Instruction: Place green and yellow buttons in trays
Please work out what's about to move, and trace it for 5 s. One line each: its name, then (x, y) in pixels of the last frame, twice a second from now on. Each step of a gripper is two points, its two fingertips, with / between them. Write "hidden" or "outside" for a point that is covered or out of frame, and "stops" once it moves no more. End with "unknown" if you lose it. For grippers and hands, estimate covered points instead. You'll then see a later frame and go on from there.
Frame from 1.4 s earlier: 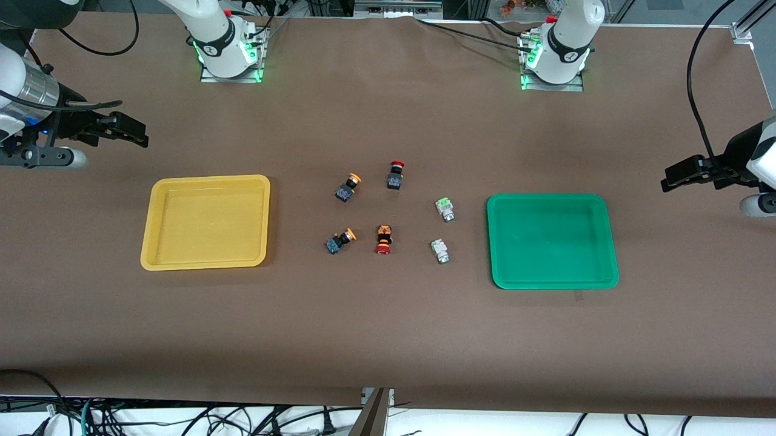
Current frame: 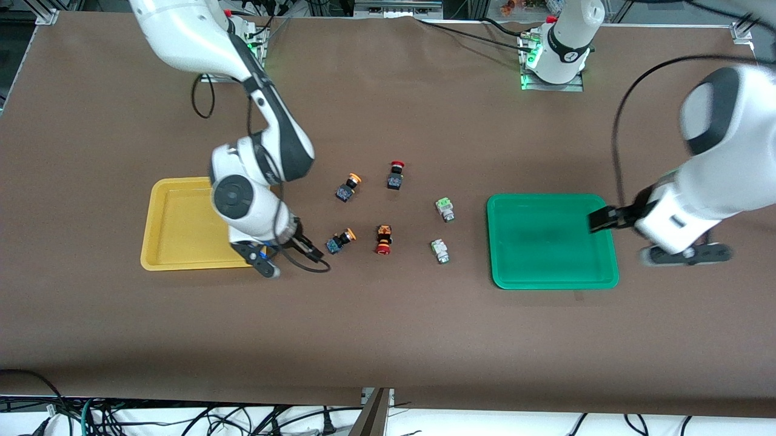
yellow push button with dark body: (341, 241) (341, 241) (341, 241) (294, 234) (230, 230) (220, 225) (221, 224) (221, 224) (221, 224) hidden hidden
yellow push button with dark body: (348, 187) (348, 187) (348, 187) (348, 187) (348, 187) (348, 187) (348, 187) (348, 187) (349, 189) (290, 202) (257, 212)
green push button with white body: (440, 251) (440, 251) (440, 251) hidden hidden hidden hidden hidden hidden (584, 231) (584, 231)
robot's left gripper: (593, 227)/(637, 225) (496, 264)/(533, 257) (455, 277)/(486, 266) (426, 260)/(456, 250) (430, 255)/(447, 249) (442, 253)/(453, 250) (540, 242)/(552, 245) (577, 228)/(589, 230) (572, 234)/(591, 236) (487, 231)/(517, 227) (435, 220)/(464, 210)
robot's right gripper: (290, 233)/(315, 254) (328, 236)/(348, 258) (340, 237)/(352, 249) (300, 232)/(311, 238) (213, 226)/(225, 229) (216, 216)/(242, 225) (295, 196)/(320, 215) (338, 181)/(360, 200) (348, 182)/(361, 193) (296, 195)/(307, 201) (241, 210)/(253, 215)

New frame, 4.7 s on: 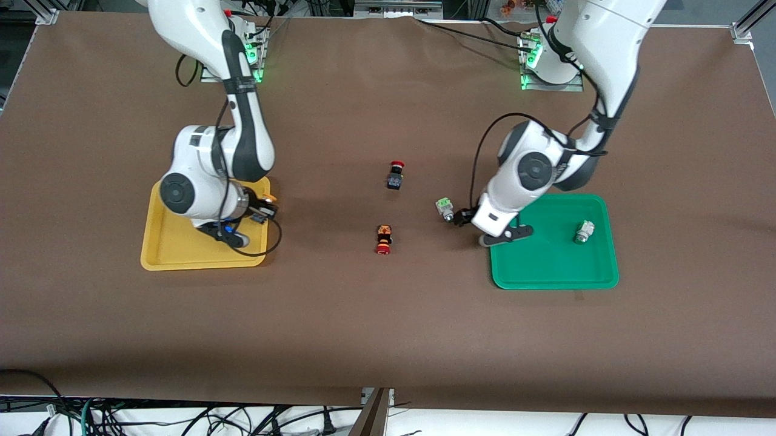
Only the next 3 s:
yellow push button with dark body: (263, 208) (254, 215) (245, 221) stops
green push button with white body: (445, 210) hidden hidden hidden hidden hidden (536, 235)
robot's left gripper: (459, 224)/(489, 217) (431, 218)/(460, 208) (436, 214)/(449, 210) (479, 225)/(493, 223) (535, 234)/(549, 236) (528, 239)/(558, 243) (619, 207)/(662, 203)
robot's right gripper: (262, 203)/(274, 208) (237, 212)/(251, 218) (226, 211)/(255, 222) (179, 172)/(217, 180) (167, 178)/(208, 185) (142, 181)/(185, 186) (100, 131)/(145, 135)

